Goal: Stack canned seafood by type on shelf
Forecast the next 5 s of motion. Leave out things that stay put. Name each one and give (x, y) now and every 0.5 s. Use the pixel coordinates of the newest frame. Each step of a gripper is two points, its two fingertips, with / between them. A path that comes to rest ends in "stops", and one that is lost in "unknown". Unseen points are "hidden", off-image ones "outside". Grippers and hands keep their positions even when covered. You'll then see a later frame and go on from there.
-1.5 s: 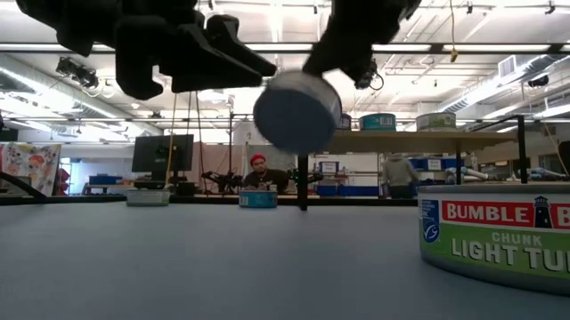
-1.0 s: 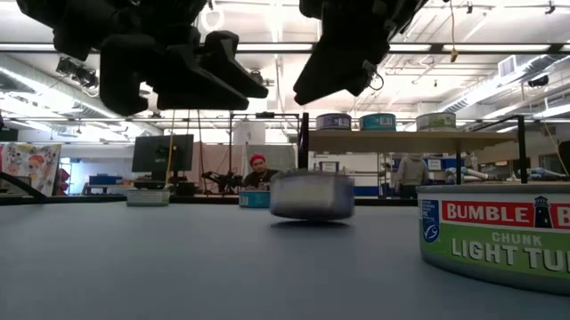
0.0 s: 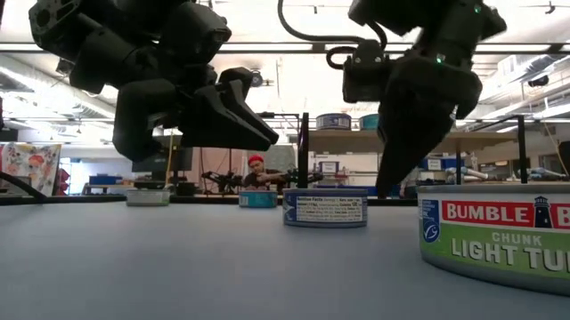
dark blue-labelled seafood can: (325, 208) (315, 208) (306, 207) (296, 207) (282, 184) (285, 182) (307, 158) (321, 142) (324, 136) (323, 131) (319, 122)
robot's left gripper: (275, 140)/(269, 145) (267, 147)/(262, 151) (289, 192)/(275, 208) (286, 199)/(285, 201) (282, 164)/(282, 164) (292, 143)/(292, 143) (316, 113)/(316, 112) (326, 95)/(326, 95) (326, 89)/(326, 89) (324, 99)/(323, 91) (285, 86)/(282, 77)
robot's right gripper: (378, 194)/(378, 194) (346, 195)/(347, 196) (340, 190)/(341, 190) (342, 190)/(342, 191) (366, 179)/(363, 182) (359, 158)/(359, 152) (336, 121)/(336, 111) (344, 132)/(335, 109) (339, 131)/(333, 114) (337, 123)/(334, 113) (341, 131)/(338, 121)

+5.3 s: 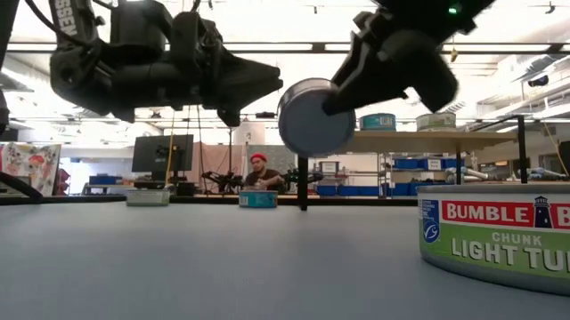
dark blue-labelled seafood can: (316, 117) (318, 104) (320, 91) (326, 97) (334, 116) (340, 119) (341, 121) (342, 123) (340, 123) (336, 123) (334, 123)
robot's left gripper: (281, 81)/(279, 70) (277, 59)/(270, 47) (277, 60)/(270, 47) (277, 61)/(270, 48) (277, 64)/(270, 52) (277, 64)/(270, 52) (277, 64)/(270, 52) (277, 65)/(270, 53) stops
robot's right gripper: (327, 110)/(324, 99) (315, 75)/(313, 61) (319, 75)/(318, 61) (326, 99)/(328, 89) (333, 111)/(337, 101) (333, 113)/(337, 100) (328, 116)/(330, 111) (345, 118)/(345, 117) (341, 124)/(341, 123) (334, 113)/(334, 112) (318, 76)/(318, 76)

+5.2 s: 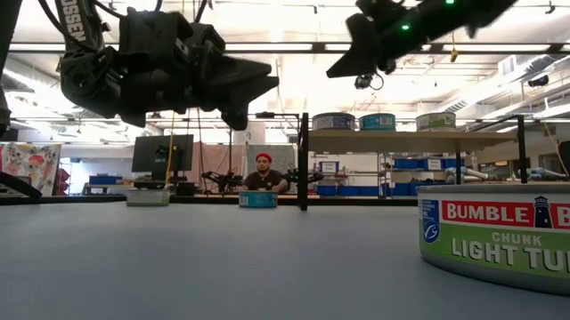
robot's left gripper: (277, 80)/(270, 70) (252, 81)/(251, 81) (200, 148)/(200, 147) (169, 169)/(169, 169) (158, 172)/(160, 175) (146, 192)/(148, 199) (147, 196)/(148, 199) (149, 193)/(149, 193) (148, 185)/(148, 185) (153, 161)/(153, 161) (174, 139)/(174, 139)
robot's right gripper: (327, 74)/(327, 74) (331, 88)/(331, 88) (350, 81)/(350, 81) (355, 81)/(354, 82) (351, 84)/(350, 85) (351, 85)/(350, 86) (351, 85)/(350, 85) (351, 85)/(350, 85) (351, 86)/(351, 86) stops

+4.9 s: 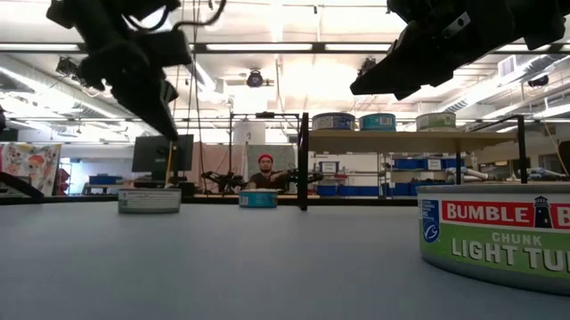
green-labelled tuna can: (149, 201) (149, 201) (155, 201) (160, 202) (161, 202) (185, 203) (209, 203) (218, 204) (218, 204) (217, 204) (212, 204)
robot's left gripper: (177, 140)/(176, 140) (144, 165)/(144, 165) (142, 192)/(142, 192) (164, 185)/(164, 185) (170, 184)/(170, 184) (195, 191)/(195, 191) (237, 165)/(237, 165) (243, 145)/(243, 145) (209, 173)/(209, 173) (217, 192)/(217, 192) (253, 192)/(253, 192)
robot's right gripper: (353, 89)/(352, 90) (354, 91)/(353, 92) (356, 95)/(355, 96) (356, 96)/(356, 96) (358, 100)/(358, 101) (362, 106)/(361, 107) (355, 95)/(354, 96) (328, 56)/(328, 56) (307, 73)/(307, 74) (303, 98)/(303, 98) (315, 99)/(315, 99)

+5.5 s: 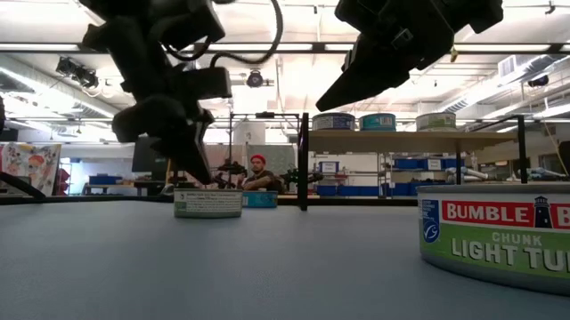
green-labelled tuna can: (208, 204) (203, 204) (199, 203) (193, 203) (191, 202) (201, 202) (203, 203) (210, 203) (222, 204) (268, 206) (295, 207)
robot's left gripper: (208, 183)/(208, 183) (207, 178)/(207, 178) (194, 183)/(194, 183) (181, 186)/(181, 186) (173, 190)/(173, 190) (195, 179)/(195, 179) (192, 183)/(192, 183) (200, 182)/(200, 182) (220, 191)/(220, 191) (263, 198)/(263, 198) (294, 161)/(294, 161)
robot's right gripper: (320, 106)/(320, 106) (324, 111)/(323, 111) (328, 116)/(328, 116) (327, 115)/(327, 115) (329, 117)/(329, 117) (328, 116)/(328, 116) (328, 116)/(328, 116) (328, 116)/(328, 116) (329, 117)/(329, 117) (339, 112)/(338, 112) (359, 107)/(356, 108)

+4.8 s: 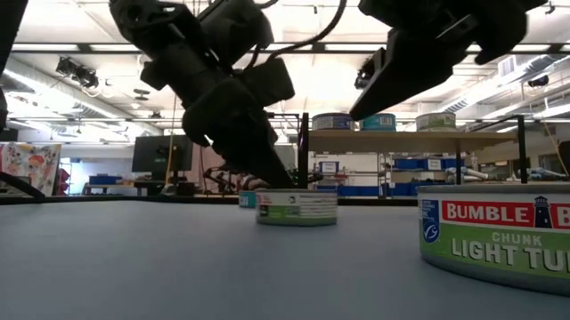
green-labelled tuna can: (296, 207) (295, 208) (293, 208) (292, 208) (289, 208) (285, 201) (285, 169) (288, 176) (318, 205) stops
robot's left gripper: (289, 195)/(289, 195) (282, 102)/(282, 102) (251, 103)/(251, 103) (255, 110)/(255, 110) stops
robot's right gripper: (356, 115)/(355, 115) (351, 96)/(343, 99) (321, 98)/(315, 101) (323, 164)/(310, 159) (317, 202)/(309, 195) (313, 186)/(313, 186) (295, 128)/(295, 128) (290, 130)/(290, 130) (293, 134)/(293, 134) (341, 169)/(331, 165) (344, 198)/(334, 192)

